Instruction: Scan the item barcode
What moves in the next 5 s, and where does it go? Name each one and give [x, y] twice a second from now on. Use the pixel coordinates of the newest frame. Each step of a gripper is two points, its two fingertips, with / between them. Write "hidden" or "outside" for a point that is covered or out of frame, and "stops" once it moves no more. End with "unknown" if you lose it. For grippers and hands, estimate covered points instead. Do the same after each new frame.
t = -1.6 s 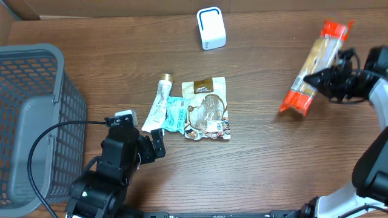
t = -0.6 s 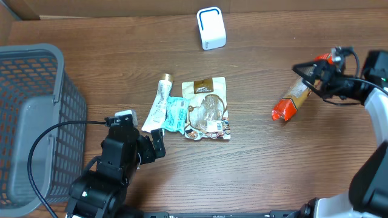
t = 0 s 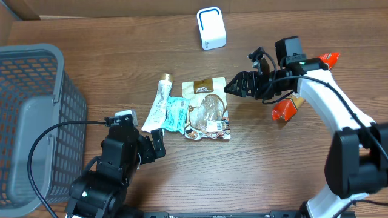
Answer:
beige and brown snack pouch: [206, 109] [205, 110] [204, 110] [203, 111] [206, 108] [215, 97] [217, 83] [211, 71] [213, 54] [220, 32] [221, 4]
robot's right gripper: [225, 91]/[242, 92] [219, 103]/[233, 105] [209, 106]/[218, 108] [207, 112]/[210, 112] [208, 109]/[208, 109] [225, 92]/[225, 92] [219, 85]/[219, 85] [219, 71]/[219, 71] [227, 60]/[227, 60] [227, 29]/[227, 29] outside

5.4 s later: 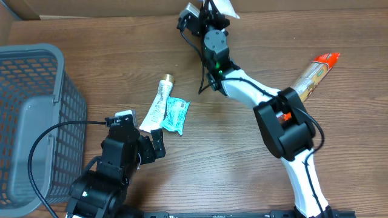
orange spaghetti packet: [306, 86] [306, 86] [306, 86] [306, 86] [306, 86] [306, 86] [306, 86] [306, 86] [328, 99] [345, 107] [347, 108]
beige and brown snack pouch: [218, 5] [210, 4] [202, 2] [207, 4] [209, 13] [225, 30] [251, 50] [277, 70] [303, 86] [311, 89] [312, 89]
robot's right gripper: outside outside [202, 3]/[202, 3] [202, 2]/[202, 2] [217, 3]/[217, 3] [240, 50]/[240, 50] [289, 41]/[289, 41] [287, 68]/[287, 68] [313, 94]/[315, 97] [318, 79]/[339, 98] [242, 75]/[264, 83]

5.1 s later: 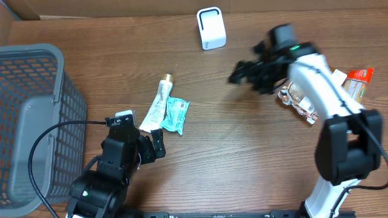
teal wipes packet: [175, 115] [173, 115] [172, 116] [181, 115] [195, 116] [201, 117] [202, 117] [202, 117] [202, 117] [202, 117] hidden
robot's right gripper: [224, 84]/[245, 89] [185, 103]/[199, 107] [174, 116]/[179, 118] [183, 119]/[184, 119] [201, 117]/[201, 117] [207, 117]/[224, 109] [196, 125]/[213, 130] [197, 128]/[202, 129] [178, 122]/[179, 122] [174, 132]/[174, 132] [183, 137]/[183, 137]

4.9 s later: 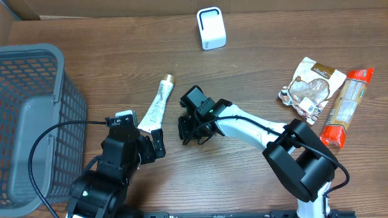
teal wipes packet: hidden [202, 110] [205, 112] [206, 112] [206, 112] [199, 116] [204, 111] [220, 91] [229, 68] [223, 53] [221, 23]
robot's right gripper: [180, 136]/[180, 136] [201, 128]/[201, 128] [210, 118]/[222, 119] [214, 93]/[229, 89] [204, 108]/[217, 105] [205, 113]/[208, 113] [210, 113]/[210, 113] [234, 84]/[234, 84] [258, 57]/[258, 57] [260, 57]/[260, 57] [236, 9]/[236, 9]

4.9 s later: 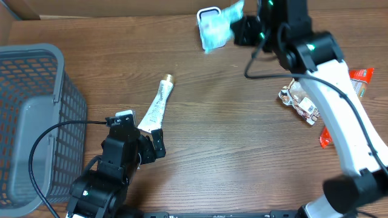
teal wipes packet: [221, 25] [217, 4] [215, 5] [214, 7] [217, 6] [231, 17] [267, 44] [303, 71] [305, 87] stops
robot's right gripper: [236, 21]/[236, 21] outside [218, 4]/[218, 4] [215, 2]/[215, 2] [216, 2]/[216, 2] [211, 15]/[211, 15] [257, 24]/[257, 24] [315, 73]/[315, 73] [315, 91]/[324, 98] [286, 52]/[307, 64] [186, 66]/[206, 69]

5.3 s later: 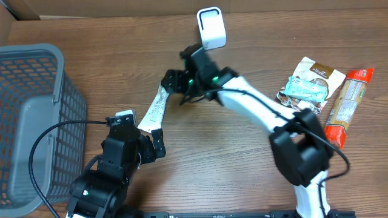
white tube with gold cap: [157, 105] [157, 105] [171, 110] [198, 115] [200, 115] [202, 115] stops
robot's right gripper: [159, 85]/[178, 87] [160, 96]/[173, 98] [165, 98]/[165, 98] [199, 105]/[199, 105] [198, 111]/[206, 109] [212, 107]/[218, 106] [214, 118]/[214, 118] [214, 117]/[214, 117] [207, 119]/[207, 119] [206, 118]/[206, 118] [207, 121]/[207, 121]

